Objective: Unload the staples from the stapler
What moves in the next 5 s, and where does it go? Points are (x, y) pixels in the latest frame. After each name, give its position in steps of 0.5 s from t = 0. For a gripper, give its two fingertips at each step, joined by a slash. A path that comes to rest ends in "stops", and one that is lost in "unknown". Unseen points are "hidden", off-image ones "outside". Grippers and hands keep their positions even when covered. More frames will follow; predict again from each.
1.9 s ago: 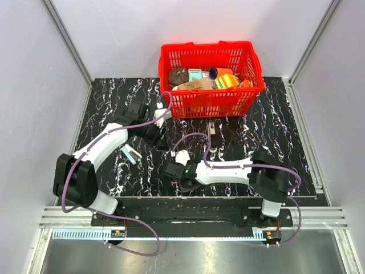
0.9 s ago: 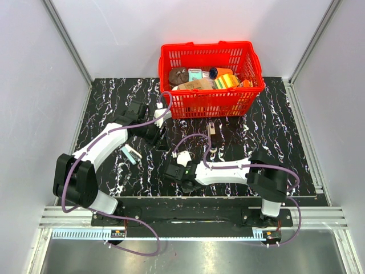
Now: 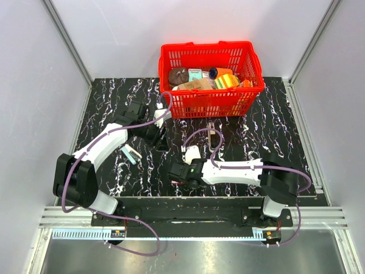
right gripper: (191, 186)/(194, 186) (190, 183)/(193, 183) (189, 181)/(192, 181) (188, 181)/(192, 181) (189, 181)/(192, 181) (191, 179)/(195, 179) (198, 176)/(202, 176) (199, 175)/(204, 175) (196, 176)/(200, 176) stops

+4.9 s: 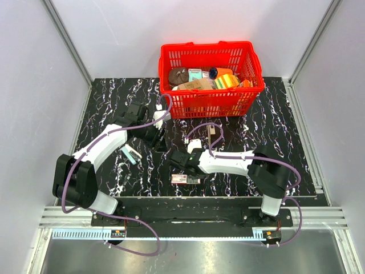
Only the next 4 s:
left gripper: (156, 151)/(167, 151) (155, 156)/(164, 156) (159, 170)/(168, 170) (161, 181)/(170, 179) (162, 182)/(171, 179) (163, 182)/(172, 179) (164, 182)/(172, 179) (163, 180)/(172, 177) (160, 178)/(170, 174)
right gripper: (193, 178)/(197, 178) (201, 175)/(206, 175) (203, 176)/(207, 177) (200, 177)/(203, 180) (197, 178)/(200, 180) (194, 177)/(196, 180) (191, 176)/(193, 178) (194, 173)/(196, 176) (198, 169)/(201, 172)

